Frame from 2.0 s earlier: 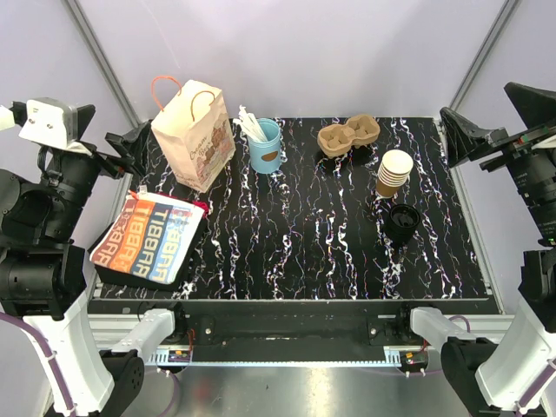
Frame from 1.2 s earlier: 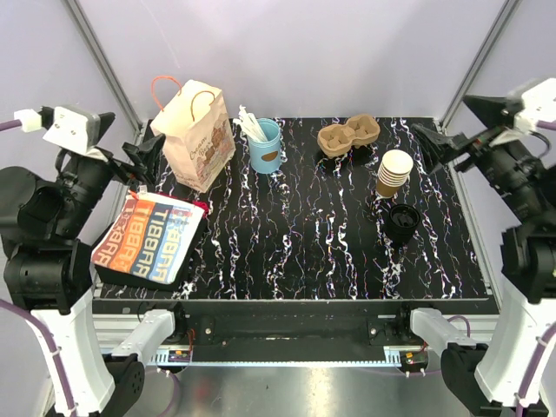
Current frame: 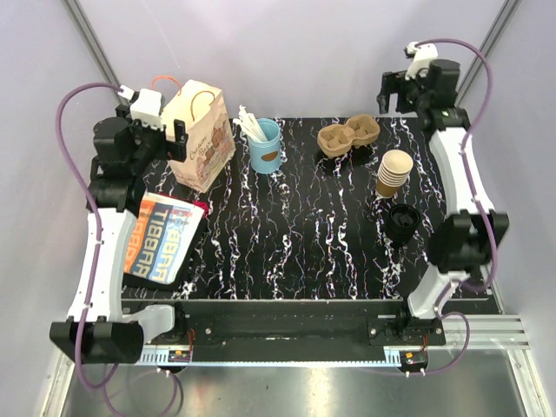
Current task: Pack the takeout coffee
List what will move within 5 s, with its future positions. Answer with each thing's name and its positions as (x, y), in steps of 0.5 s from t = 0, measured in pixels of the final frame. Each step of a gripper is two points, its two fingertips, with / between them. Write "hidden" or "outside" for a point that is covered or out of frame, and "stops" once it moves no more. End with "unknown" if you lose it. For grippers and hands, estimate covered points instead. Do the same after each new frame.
robot's left gripper: (151, 125)/(186, 134) (158, 135)/(191, 144) (162, 135)/(194, 145) (163, 135)/(195, 145) stops
robot's right gripper: (379, 98)/(408, 92) (344, 105)/(367, 96) (342, 130)/(362, 122) (341, 136)/(357, 129) (342, 138)/(354, 133) (343, 136)/(353, 132) (345, 134)/(355, 130) (348, 130)/(360, 126) stops

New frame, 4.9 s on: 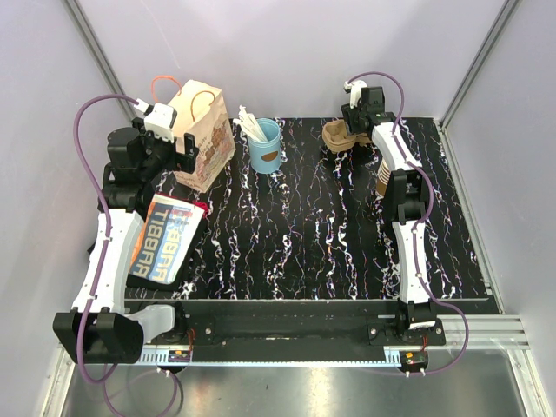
robot's right gripper: (348, 129)/(360, 124) (349, 129)/(360, 125) (350, 128)/(358, 125) (351, 124)/(358, 122) (354, 108)/(365, 104) (348, 129)/(361, 124) (349, 132)/(360, 128) (347, 131)/(361, 126) (348, 134)/(359, 130) (349, 133)/(359, 129) (354, 126)/(364, 123)

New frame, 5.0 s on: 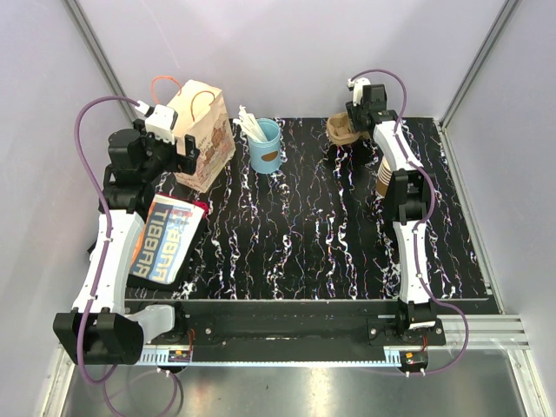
robot's left gripper: (167, 140)/(198, 149) (167, 140)/(199, 149) (167, 140)/(199, 149) (167, 140)/(199, 149) (167, 140)/(199, 149) (167, 140)/(199, 149) (167, 140)/(199, 150) (165, 139)/(197, 149) (151, 122)/(186, 131) (163, 120)/(193, 132) (176, 126)/(193, 135)
robot's right gripper: (354, 126)/(364, 123) (353, 132)/(364, 129) (352, 131)/(364, 127) (354, 130)/(363, 127) (355, 127)/(364, 124) (353, 116)/(362, 113) (343, 122)/(352, 118) (342, 124)/(355, 119) (342, 125)/(358, 119) (357, 103)/(380, 95) (362, 111)/(387, 102)

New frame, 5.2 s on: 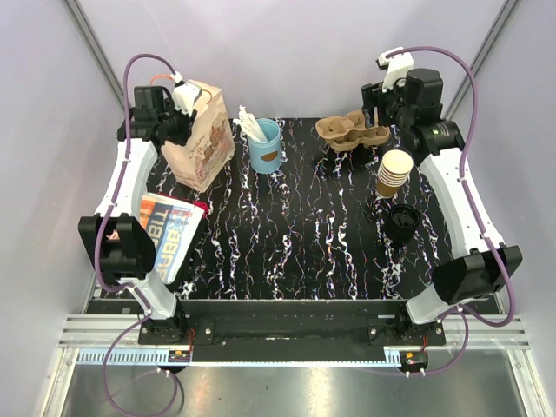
paper bag with orange handles: (195, 136) (193, 135) (196, 137) (196, 137) (196, 138) (198, 138) (198, 138) (206, 139) (223, 142) (243, 158) (269, 183)
robot's left gripper: (183, 130)/(190, 133) (183, 118)/(185, 119) (182, 120)/(190, 125) (186, 121)/(196, 126) (191, 123)/(200, 127) (196, 127)/(201, 129) (198, 127)/(198, 127) (189, 114)/(189, 114) (191, 127)/(191, 127) (214, 150)/(214, 150) (263, 173)/(263, 173)
robot's right gripper: (364, 109)/(390, 100) (365, 111)/(390, 103) (368, 111)/(394, 103) (366, 114)/(392, 107) (365, 117)/(391, 109) (365, 117)/(391, 110) (365, 117)/(391, 110) (367, 115)/(393, 108) (369, 115)/(396, 108) (370, 116)/(397, 109) (373, 121)/(400, 115)

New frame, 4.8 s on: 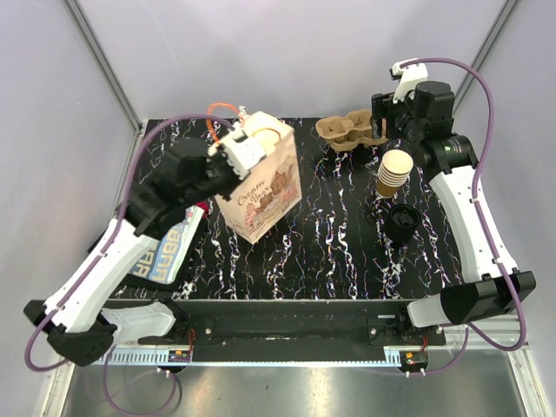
paper bag with orange handles: (258, 177) (287, 191) (290, 195) stops
first brown pulp cup carrier: (347, 125) (347, 125) (347, 125) (347, 125) (347, 125) (347, 125) (347, 126) (357, 103) (336, 111) (320, 135) (316, 142)
robot's left gripper: (248, 169)/(248, 169) (272, 174)/(276, 179) (268, 164)/(289, 194) (227, 135)/(257, 162) (202, 133)/(234, 155) (201, 133)/(233, 154) (200, 133)/(232, 153) (203, 135)/(234, 155) (213, 119)/(244, 140) (243, 123)/(268, 147) (258, 130)/(263, 134)
robot's right gripper: (373, 120)/(400, 113) (373, 128)/(399, 121) (367, 121)/(392, 115) (345, 110)/(365, 105) (340, 129)/(359, 124) (338, 132)/(356, 127) (342, 132)/(352, 129) (354, 114)/(365, 111) (338, 106)/(350, 99) (320, 143)/(332, 133) (321, 144)/(332, 134)

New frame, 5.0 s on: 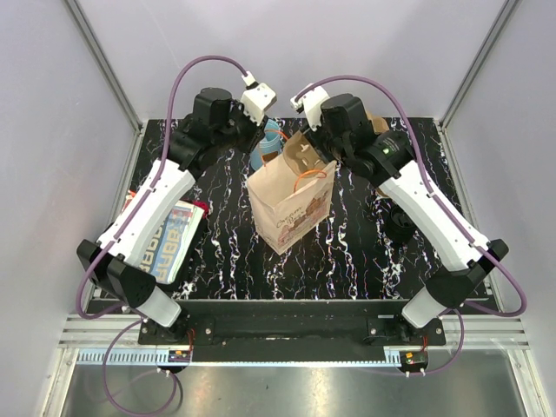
first brown pulp cup carrier: (317, 142) (307, 146) (302, 145) (300, 140) (299, 141) (297, 153) (290, 167) (286, 175) (285, 179) (284, 183) (284, 185)
robot's left gripper: (258, 129)/(263, 134) (258, 135)/(261, 137) (259, 142)/(261, 143) (259, 145)/(261, 147) (259, 143)/(261, 145) (258, 142)/(260, 143) (255, 144)/(258, 145) stops
robot's right gripper: (321, 143)/(333, 133) (301, 157)/(312, 146) (298, 156)/(307, 144) (297, 145)/(307, 133) (301, 135)/(312, 125) (293, 163)/(302, 153) (288, 176)/(297, 166) (286, 185)/(295, 174) (284, 193)/(293, 183) stops

